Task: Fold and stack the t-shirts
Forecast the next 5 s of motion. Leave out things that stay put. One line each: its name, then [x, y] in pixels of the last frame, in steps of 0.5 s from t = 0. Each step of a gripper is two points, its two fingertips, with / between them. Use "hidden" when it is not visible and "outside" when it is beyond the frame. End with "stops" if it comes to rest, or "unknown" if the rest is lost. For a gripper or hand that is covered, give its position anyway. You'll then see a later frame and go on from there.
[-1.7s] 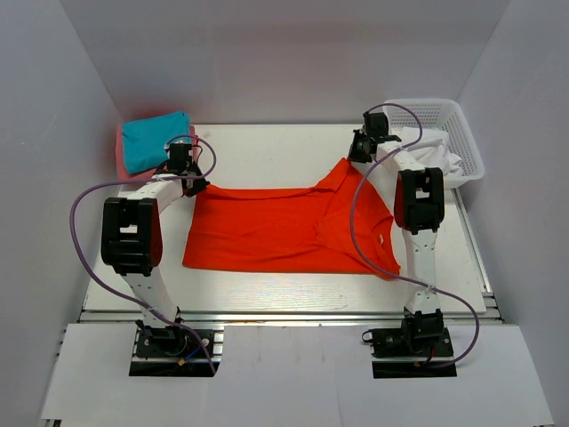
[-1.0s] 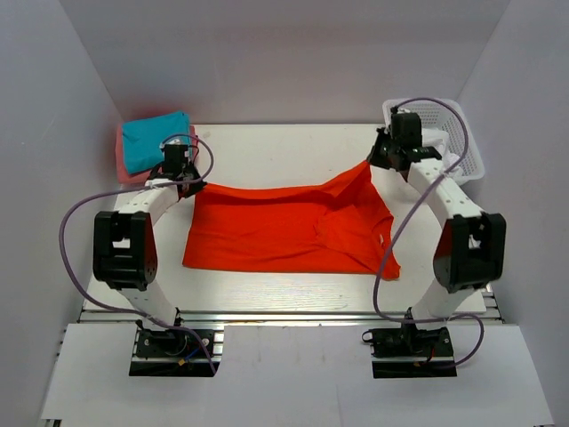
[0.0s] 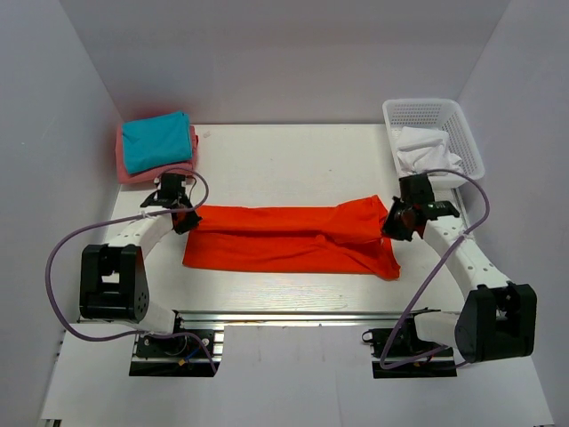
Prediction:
orange-red t-shirt: [294, 239] [294, 241] [294, 241] [295, 239] [295, 236] [290, 234] [281, 238] [281, 238] [281, 238] [300, 210] [308, 198]
robot's left gripper: [194, 226]/[194, 226] [187, 244]/[200, 237] [182, 218]/[205, 202] [211, 215]/[231, 203] [202, 232]/[223, 218] [210, 273]/[231, 258] [210, 259]/[233, 249] [198, 220]/[222, 213] [208, 237]/[230, 228] [209, 238]/[231, 228] [225, 247]/[247, 241]
robot's right gripper: [384, 234]/[384, 234] [379, 255]/[392, 263] [365, 202]/[389, 213] [344, 211]/[365, 222] [346, 191]/[364, 203] [322, 154]/[340, 161] [294, 155]/[313, 157] [296, 142]/[321, 142] [300, 201]/[325, 201] [310, 166]/[333, 167] [309, 149]/[332, 145]

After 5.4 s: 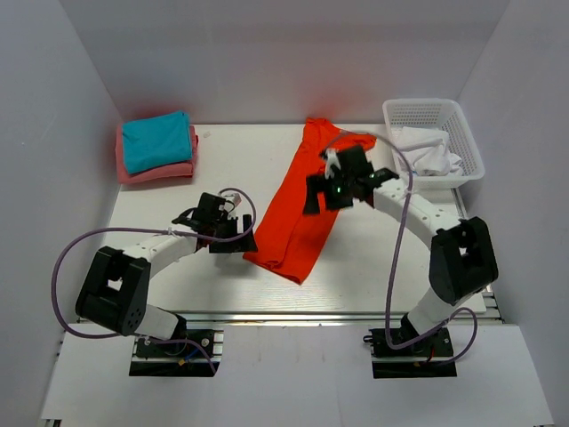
orange-red t-shirt: [308, 198] [308, 198] [307, 200] [305, 203] [308, 195] [310, 185] [312, 181] stops
robot's left gripper: [233, 250]/[257, 250] [241, 253]/[256, 254] [251, 256]/[255, 257] [250, 266]/[250, 266] [258, 242]/[258, 242] [277, 190]/[277, 190] [287, 164]/[287, 164] [286, 163]/[286, 163] [281, 161]/[296, 161] [254, 165]/[279, 164] [230, 210]/[256, 209]
robot's right gripper: [303, 212]/[325, 208] [296, 278]/[317, 273] [300, 278]/[304, 278] [296, 286]/[296, 286] [306, 255]/[306, 255] [327, 211]/[327, 211] [340, 189]/[340, 189] [340, 180]/[340, 180] [340, 177]/[344, 178] [324, 173]/[347, 174] [279, 182]/[298, 178]

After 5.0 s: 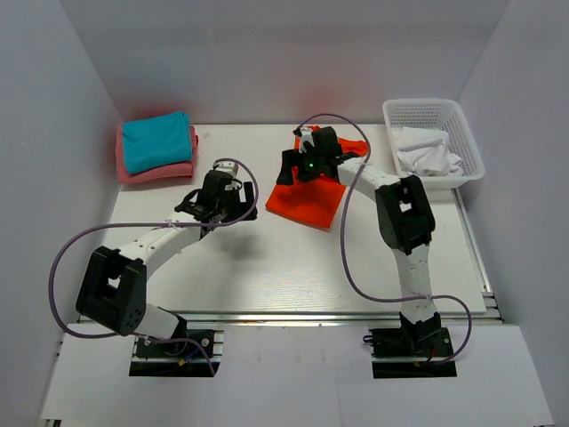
orange-red t-shirt: [314, 177] [316, 175] [316, 175] [316, 174] [316, 174] [316, 176] [308, 192] [294, 216] [288, 226] [288, 223] [290, 212]
robot's left gripper: [229, 212]/[256, 210] [224, 215]/[251, 213] [224, 215]/[250, 214] [246, 201]/[271, 202] [260, 203]/[277, 204] [275, 205]/[275, 205] [264, 226]/[264, 226] [258, 236]/[258, 236] [254, 229]/[254, 229] [254, 202]/[254, 202] [259, 181]/[259, 181]
robot's right gripper: [278, 182]/[296, 177] [285, 164]/[306, 161] [300, 155]/[322, 150] [317, 187]/[341, 187] [315, 221]/[337, 224] [323, 224]/[324, 224] [324, 238]/[324, 238] [326, 248]/[326, 248] [327, 232]/[327, 232] [326, 212]/[326, 212] [328, 193]/[328, 193]

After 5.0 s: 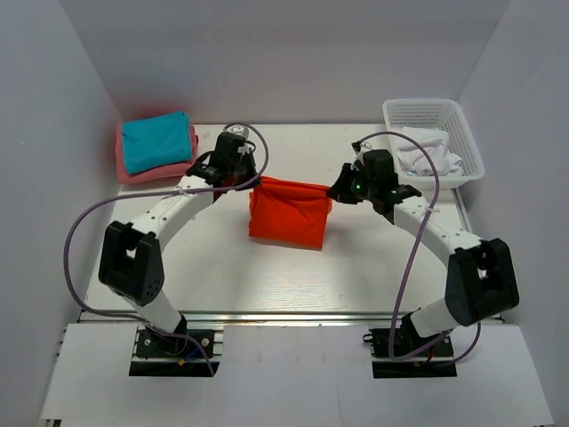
orange-red t-shirt: [290, 212] [290, 211] [290, 211] [290, 212] [295, 215] [286, 209] [259, 186] [223, 159] [187, 133] [163, 128] [156, 136]
robot's left gripper: [259, 181]/[259, 181] [260, 180]/[261, 180] [241, 181]/[265, 178] [253, 203]/[275, 205] [274, 216]/[276, 216] [268, 208]/[268, 208] [248, 173]/[248, 173] [209, 132]/[209, 132] [174, 112]/[174, 112] [139, 118]/[139, 118] [115, 121]/[143, 120]
robot's right gripper: [328, 193]/[328, 193] [327, 191]/[327, 191] [325, 180]/[346, 187] [331, 195]/[353, 201] [336, 201]/[358, 207] [339, 203]/[362, 209] [351, 201]/[375, 207] [352, 200]/[376, 207] [348, 198]/[373, 205] [347, 191]/[371, 198] [346, 186]/[370, 193]

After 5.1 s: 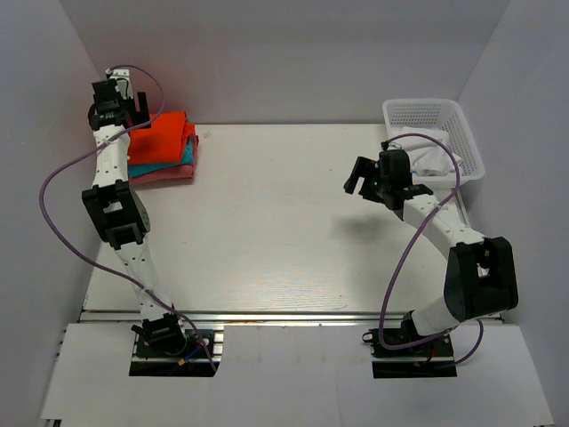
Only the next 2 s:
robot's left gripper: [115, 122]/[142, 121] [115, 122]/[142, 119] [173, 146]/[199, 143] [241, 203]/[265, 208] [255, 224]/[281, 232]
robot's right gripper: [346, 186]/[370, 193] [344, 186]/[369, 193] [346, 196]/[369, 202] [348, 216]/[371, 220] [347, 223]/[370, 226]

